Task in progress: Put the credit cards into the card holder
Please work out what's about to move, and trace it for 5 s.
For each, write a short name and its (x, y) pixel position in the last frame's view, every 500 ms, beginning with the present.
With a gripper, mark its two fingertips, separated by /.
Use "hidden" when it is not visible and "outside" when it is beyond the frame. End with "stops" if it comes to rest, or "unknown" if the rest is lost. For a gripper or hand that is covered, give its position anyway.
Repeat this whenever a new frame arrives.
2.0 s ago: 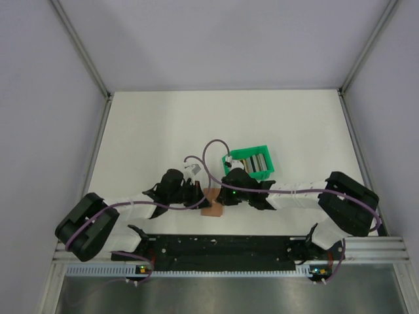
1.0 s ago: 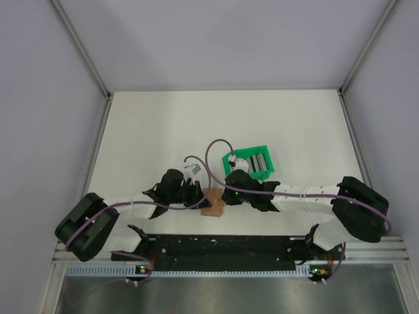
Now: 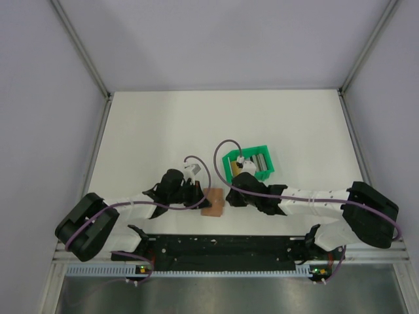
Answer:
robot's right gripper: (227, 198)/(227, 198) (224, 201)/(224, 201) (220, 200)/(220, 200) (220, 201)/(220, 201) (218, 200)/(218, 200) (218, 200)/(218, 200) (220, 198)/(220, 198) (222, 199)/(222, 199) (220, 200)/(220, 200) stops

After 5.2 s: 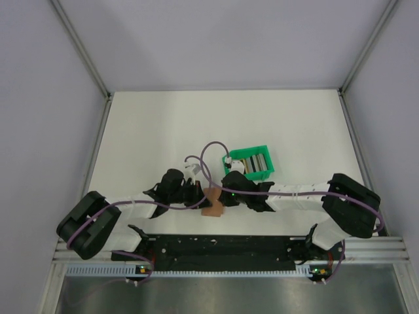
robot's left gripper: (211, 204)/(211, 204) (211, 204)/(211, 204) (212, 204)/(212, 204) (212, 204)/(212, 204) (212, 204)/(212, 204) (212, 204)/(212, 204) (197, 199)/(208, 199) (198, 205)/(207, 204) (202, 205)/(210, 204) (207, 202)/(214, 201) (207, 202)/(214, 201)
robot's right gripper: (220, 199)/(220, 199) (219, 199)/(219, 199) (218, 200)/(218, 200) (218, 200)/(218, 200) (217, 198)/(217, 198) (218, 198)/(218, 198) (223, 191)/(226, 191) (228, 201)/(230, 201) (222, 199)/(225, 199) (223, 197)/(225, 197) (229, 197)/(230, 197)

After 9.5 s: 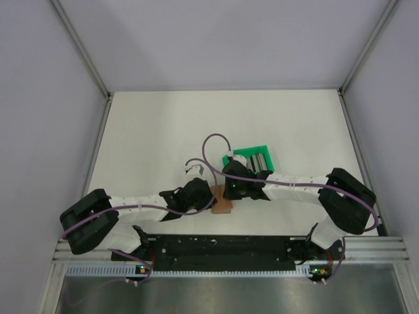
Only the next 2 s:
robot's left gripper: (212, 201)/(216, 201) (212, 202)/(216, 201) (209, 202)/(217, 201) (190, 199)/(211, 198) (168, 187)/(187, 179)
robot's right gripper: (224, 196)/(225, 196) (225, 196)/(225, 196) (228, 194)/(231, 194) (245, 189)/(258, 189) (277, 170)/(296, 178)

